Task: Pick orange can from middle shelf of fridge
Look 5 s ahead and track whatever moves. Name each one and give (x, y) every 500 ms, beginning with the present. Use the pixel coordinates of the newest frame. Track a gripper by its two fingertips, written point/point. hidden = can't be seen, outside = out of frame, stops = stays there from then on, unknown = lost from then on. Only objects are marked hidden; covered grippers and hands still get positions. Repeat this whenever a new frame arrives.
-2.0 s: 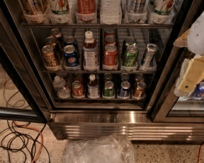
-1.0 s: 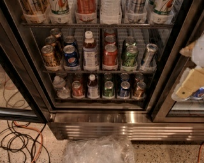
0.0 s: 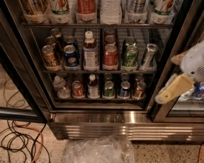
robot gripper: (157, 101)/(171, 60) (132, 109)/(148, 71) (128, 110)/(143, 74) (114, 116)/(130, 80) (101, 121)/(117, 85) (86, 122)/(104, 88) (71, 117)/(93, 83) (66, 116)/(89, 81) (61, 116)/(85, 81) (57, 109)/(83, 74) (54, 108)/(82, 74)

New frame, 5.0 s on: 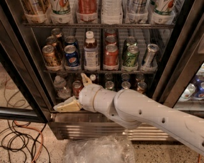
robot gripper: (54, 108)/(82, 74) (52, 107)/(80, 73) (49, 105)/(79, 73) (44, 104)/(74, 71) (33, 102)/(64, 69) (28, 103)/(61, 71) (28, 100)/(56, 73) (27, 100)/(60, 70) (32, 92)/(63, 62) (33, 90)/(61, 64) (35, 87)/(58, 65)

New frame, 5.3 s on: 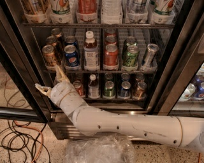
robot gripper: (36, 85)/(57, 66) (33, 86)/(59, 60) (34, 81)/(57, 58) (34, 75)/(54, 57) (33, 74)/(57, 54) (31, 73)/(60, 51) (30, 71)/(61, 51) (28, 70)/(60, 52) (33, 70)/(63, 49) (30, 73)/(61, 50) (31, 70)/(59, 51)

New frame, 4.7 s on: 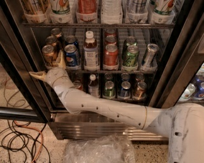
robot gripper: (30, 73)/(61, 50) (30, 71)/(58, 51) (29, 74)/(56, 53) (21, 84)/(55, 57) (21, 85)/(55, 59) (24, 82)/(54, 60) (27, 78)/(52, 60) (33, 72)/(53, 57) (36, 68)/(53, 56) (38, 65)/(53, 56) (37, 66)/(56, 54)

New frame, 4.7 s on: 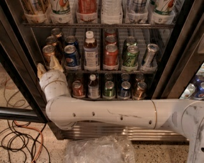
orange can: (52, 57) (52, 57) (52, 57) (51, 57) (50, 57) (49, 57) (49, 57) (49, 57) (47, 53) (45, 50) (45, 50)
robot gripper: (39, 64)/(53, 56) (36, 67)/(58, 53) (36, 66)/(59, 51) (37, 64)/(57, 50) (38, 62)/(57, 49) (39, 59)/(56, 48) (40, 59)/(55, 49) (40, 59)/(55, 48) (37, 55)/(53, 44) (36, 52)/(52, 40) (35, 53)/(51, 41)

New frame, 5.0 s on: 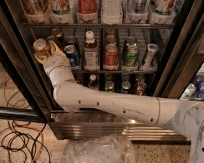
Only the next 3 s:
orange can: (45, 50) (49, 55) (53, 65) (53, 71) (68, 68) (89, 61) (111, 53)
robot gripper: (35, 53)/(51, 41) (41, 61)/(54, 45) (44, 74)/(57, 54) (43, 79)/(59, 59) (57, 74)/(74, 56) (78, 65)/(96, 49) (100, 55)/(118, 42)

